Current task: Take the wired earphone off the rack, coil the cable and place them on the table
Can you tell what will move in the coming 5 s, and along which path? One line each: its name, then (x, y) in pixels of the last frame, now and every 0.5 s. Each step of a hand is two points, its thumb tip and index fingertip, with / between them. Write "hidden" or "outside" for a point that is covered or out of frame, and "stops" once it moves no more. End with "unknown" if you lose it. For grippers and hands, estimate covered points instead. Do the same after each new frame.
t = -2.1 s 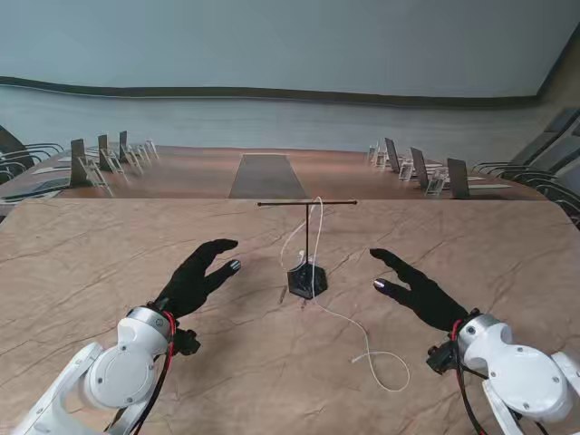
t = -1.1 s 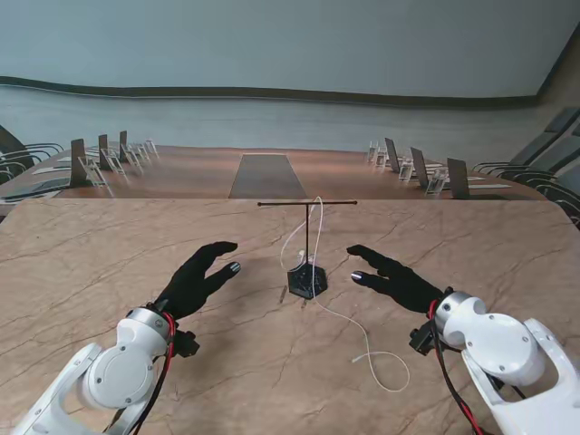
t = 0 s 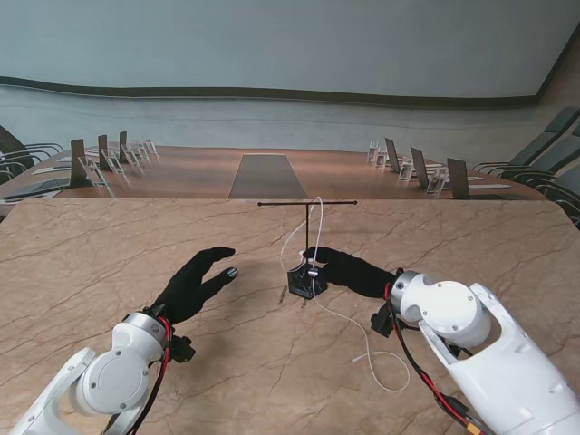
white wired earphone: (330, 292) (330, 292) (330, 292) (330, 293) (328, 296) (328, 300) (327, 306) (326, 310) stops
left robot hand: (236, 271)/(235, 251) (238, 273)/(238, 253) (243, 278)/(244, 257) (253, 286)/(256, 264) (267, 286)/(271, 267) (283, 279)/(288, 263) (300, 265)/(305, 253) (315, 252)/(318, 243) (315, 246)/(319, 238) (313, 251)/(316, 244) (312, 260)/(315, 255)
right robot hand: (309, 273)/(304, 254) (301, 277)/(294, 270) (307, 289)/(300, 288) (324, 304)/(316, 309) (332, 318)/(322, 325) (334, 333)/(324, 340) (332, 347)/(323, 355) (330, 359)/(321, 368) (331, 366)/(324, 376) (334, 369)/(323, 379) (329, 356)/(313, 358)

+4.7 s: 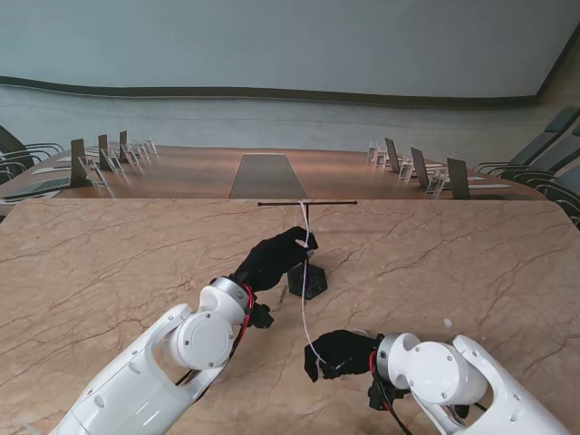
left robot hand: (313, 252)/(316, 247) (311, 266)/(315, 261) (311, 279)/(315, 275) (315, 290)/(319, 286) (320, 300)/(324, 296) (322, 311)/(326, 307) (323, 319)/(327, 315) (323, 319)/(326, 315) (321, 318)/(325, 314) (321, 313)/(325, 308) (321, 302)/(325, 296)
right robot hand: (332, 368)/(314, 380) (326, 347)/(312, 340) (325, 323)/(314, 301) (328, 292)/(316, 268) (316, 274)/(299, 252) (305, 263)/(287, 246) (295, 252)/(277, 239) (289, 247)/(273, 236) (288, 244)/(271, 231) (287, 237)/(269, 222) (286, 224)/(266, 207)

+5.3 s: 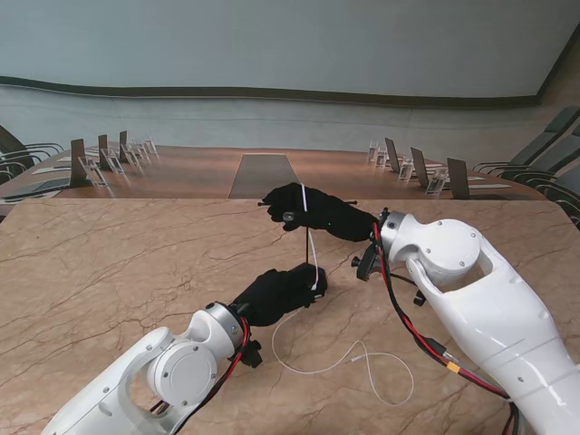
white wired earphone: (326, 307) (325, 300) (324, 292) (325, 288) (327, 291) (328, 301) (330, 307) (331, 312) stops
left robot hand: (320, 295)/(324, 289) (319, 280)/(324, 274) (317, 268)/(321, 260) (317, 260)/(321, 254) (318, 264)/(322, 257) (317, 272)/(320, 265) (311, 270)/(314, 263) (306, 258)/(309, 251) (302, 250)/(307, 242) (300, 245)/(306, 237) (299, 241)/(305, 235)
right robot hand: (284, 217)/(263, 200) (281, 204)/(258, 188) (280, 191)/(257, 175) (281, 188)/(259, 169) (288, 197)/(263, 173) (295, 221)/(269, 195) (301, 243)/(273, 215) (308, 258)/(278, 229) (312, 273)/(283, 245) (313, 286)/(288, 262) (309, 295)/(288, 274)

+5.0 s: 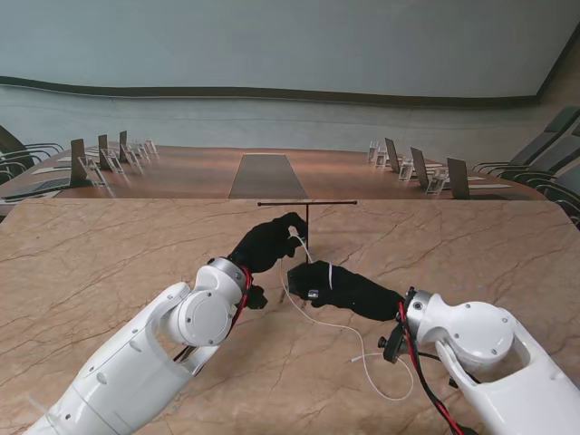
white wired earphone: (330, 313) (332, 312) (335, 309) (339, 305) (339, 302) (333, 300) (326, 297) (318, 288) (315, 283) (320, 284) (323, 286)
left robot hand: (299, 241)/(305, 235) (310, 245)/(315, 240) (316, 251)/(322, 246) (320, 264)/(327, 258) (322, 281)/(328, 274) (327, 289)/(332, 282) (328, 286)/(332, 279) (320, 264)/(326, 258) (310, 254)/(317, 250) (311, 251)/(318, 246) (314, 250)/(320, 244)
right robot hand: (309, 295)/(288, 274) (308, 289)/(290, 272) (316, 274)/(300, 258) (329, 253)/(312, 235) (334, 241)/(311, 215) (324, 251)/(292, 217) (314, 270)/(268, 231) (311, 305)/(255, 264) (315, 324)/(263, 287) (319, 327)/(276, 297) (324, 316)/(288, 292)

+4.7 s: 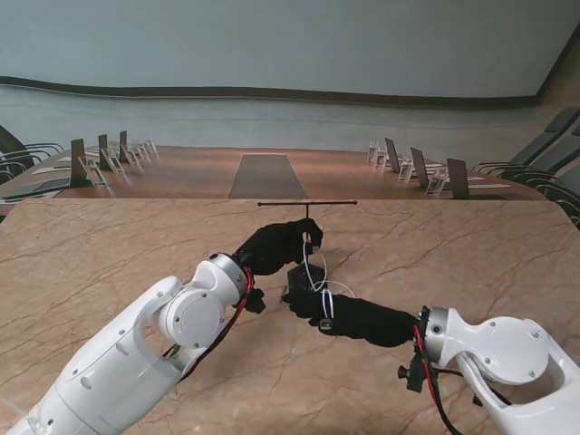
white wired earphone: (322, 285) (325, 287) (327, 287) (329, 280) (336, 262) (341, 260) (345, 265) (349, 261) (345, 258) (334, 252) (325, 253)
left robot hand: (313, 250)/(319, 245) (315, 250)/(321, 244) (316, 251)/(323, 245) (318, 259)/(325, 253) (323, 275)/(330, 266) (325, 283)/(332, 273) (330, 291)/(337, 282) (340, 306)/(347, 296) (340, 301)/(347, 291) (337, 291)/(344, 282) (330, 281)/(335, 272)
right robot hand: (321, 324)/(282, 297) (326, 309)/(294, 287) (331, 293)/(305, 276) (335, 269)/(311, 256) (347, 249)/(322, 235) (355, 248)/(326, 232) (355, 249)/(325, 231) (348, 244)/(316, 219) (342, 248)/(302, 220) (337, 254)/(289, 224) (334, 267)/(280, 235)

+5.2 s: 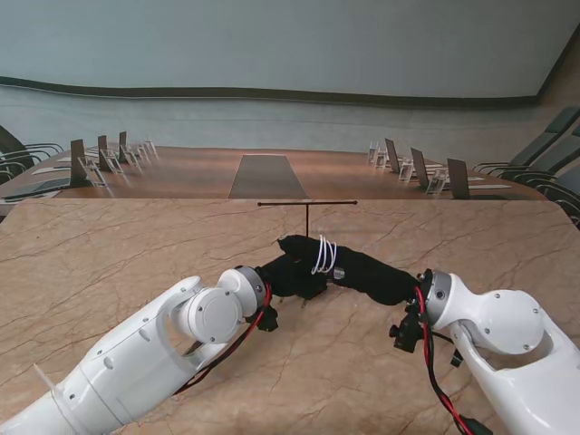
white wired earphone: (324, 256) (319, 275) (318, 283) (327, 285) (335, 284) (339, 280) (343, 272) (353, 260) (361, 254) (358, 252) (341, 259)
left robot hand: (326, 277)/(332, 268) (319, 260)/(325, 255) (312, 254)/(318, 249) (314, 254)/(321, 248) (319, 255)/(326, 249) (327, 259)/(334, 252) (333, 268)/(341, 259) (332, 279)/(340, 269) (330, 294)/(338, 283) (334, 307)/(342, 297) (342, 322)/(348, 312)
right robot hand: (333, 274)/(278, 240) (330, 294)/(270, 266) (324, 308)/(275, 285) (329, 304)/(290, 288) (335, 299)/(301, 286) (338, 286)/(310, 275) (345, 267)/(321, 256) (360, 252)/(334, 237) (370, 243)/(342, 224) (359, 248)/(330, 225) (340, 257)/(304, 234)

